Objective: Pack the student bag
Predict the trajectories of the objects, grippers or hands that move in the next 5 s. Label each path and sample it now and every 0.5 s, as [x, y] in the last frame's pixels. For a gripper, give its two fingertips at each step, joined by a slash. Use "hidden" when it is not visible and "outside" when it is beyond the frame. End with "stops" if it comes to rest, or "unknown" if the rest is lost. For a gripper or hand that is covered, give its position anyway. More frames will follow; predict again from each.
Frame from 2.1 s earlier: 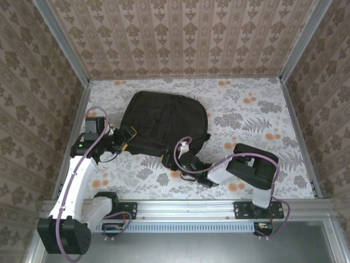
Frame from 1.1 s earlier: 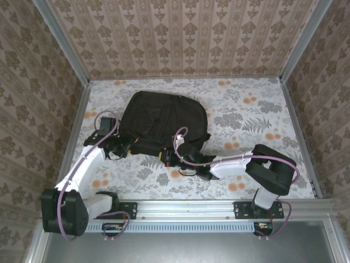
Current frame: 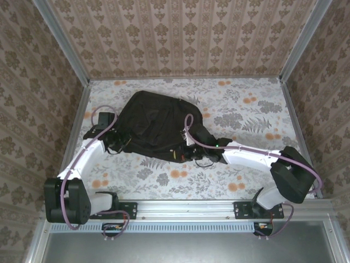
black backpack: [161, 125] [159, 125] [175, 125] [171, 123] [168, 122] [168, 122] [169, 122] stops
robot's left gripper: [128, 140]/[128, 140] [125, 140]/[125, 139] [134, 122]/[141, 115] [129, 138]/[136, 130] [137, 144]/[140, 139] [142, 141]/[145, 136] [146, 139]/[148, 137] [143, 134]/[143, 134] [140, 140]/[146, 131] [145, 140]/[149, 135] [145, 132]/[145, 132]
robot's right gripper: [175, 156]/[175, 156] [192, 151]/[192, 151] [182, 160]/[182, 160] [167, 154]/[167, 154] [158, 152]/[158, 152] [156, 151]/[156, 151] [155, 152]/[156, 152] [157, 156]/[157, 156] [160, 158]/[160, 158] [160, 158]/[160, 158] [165, 160]/[166, 160]

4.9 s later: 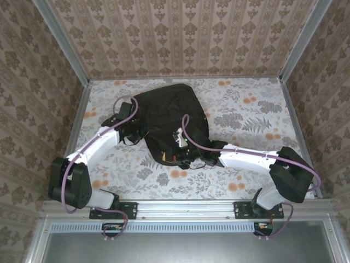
robot's left gripper: [146, 132]/[146, 132] [144, 134]/[144, 134] [138, 135]/[147, 129] [150, 147]/[152, 145] [153, 151]/[156, 148] [153, 147]/[153, 146] [148, 143]/[148, 143] [147, 144]/[147, 144] [146, 145]/[147, 145] [145, 144]/[145, 144] [142, 143]/[142, 143]
robot's right gripper: [163, 160]/[164, 160] [172, 159]/[172, 159] [173, 159]/[173, 159] [167, 162]/[167, 162] [165, 160]/[165, 160] [166, 161]/[166, 161] [169, 163]/[169, 163] [175, 158]/[176, 158] [171, 158]/[172, 158] [173, 155]/[173, 155] [175, 154]/[176, 154]

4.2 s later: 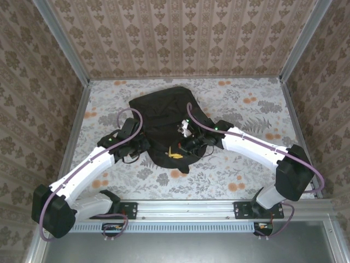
black backpack: [169, 126] [168, 126] [166, 126] [166, 126] [166, 129] [162, 131] [161, 131] [161, 131] stops
robot's left gripper: [146, 145]/[146, 145] [144, 144]/[144, 144] [141, 143]/[141, 143] [137, 140]/[137, 140] [125, 143]/[135, 137] [128, 165]/[135, 159] [131, 162]/[136, 156] [135, 161]/[138, 157] [133, 157]/[133, 157] [130, 158]/[130, 158] [128, 157]/[128, 157]
robot's right gripper: [170, 155]/[170, 156] [173, 155]/[173, 155] [172, 158]/[173, 158] [170, 154]/[170, 154] [150, 160]/[150, 161] [139, 161]/[139, 161] [138, 161]/[139, 161] [138, 162]/[138, 162] [139, 161]/[139, 161] [147, 163]/[148, 163] [157, 162]/[158, 163]

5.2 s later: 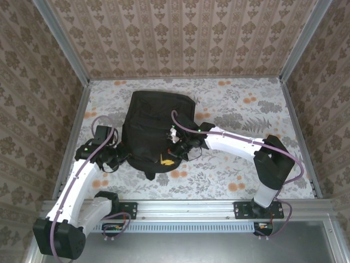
black backpack: [158, 131] [157, 131] [165, 124] [172, 124] [171, 124] [171, 124] [171, 124] [171, 124] [173, 124] [181, 128] [190, 132]
robot's left gripper: [127, 157]/[127, 156] [126, 156]/[126, 156] [128, 146]/[132, 144] [124, 140]/[135, 134] [137, 154]/[145, 147] [140, 151]/[141, 151] [140, 152]/[140, 152] [139, 152]/[139, 152] [133, 148]/[148, 139] [121, 131]/[139, 125] [124, 125]/[142, 122]
robot's right gripper: [162, 163]/[162, 163] [176, 159]/[176, 159] [172, 159]/[173, 159] [162, 157]/[162, 157] [157, 154]/[157, 155] [158, 156]/[158, 156] [172, 153]/[172, 153] [183, 149]/[183, 149] [191, 148]/[191, 149] [219, 146]/[220, 146] [228, 146]/[228, 146]

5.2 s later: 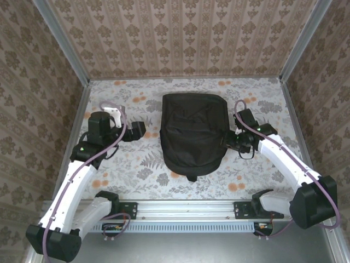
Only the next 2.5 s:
robot's left gripper: [124, 125]/[143, 125] [112, 116]/[133, 116] [97, 135]/[115, 130] [106, 124]/[125, 124] stops
robot's right gripper: [225, 144]/[233, 147] [228, 120]/[249, 122] [245, 126]/[264, 130] [240, 121]/[259, 124] stops

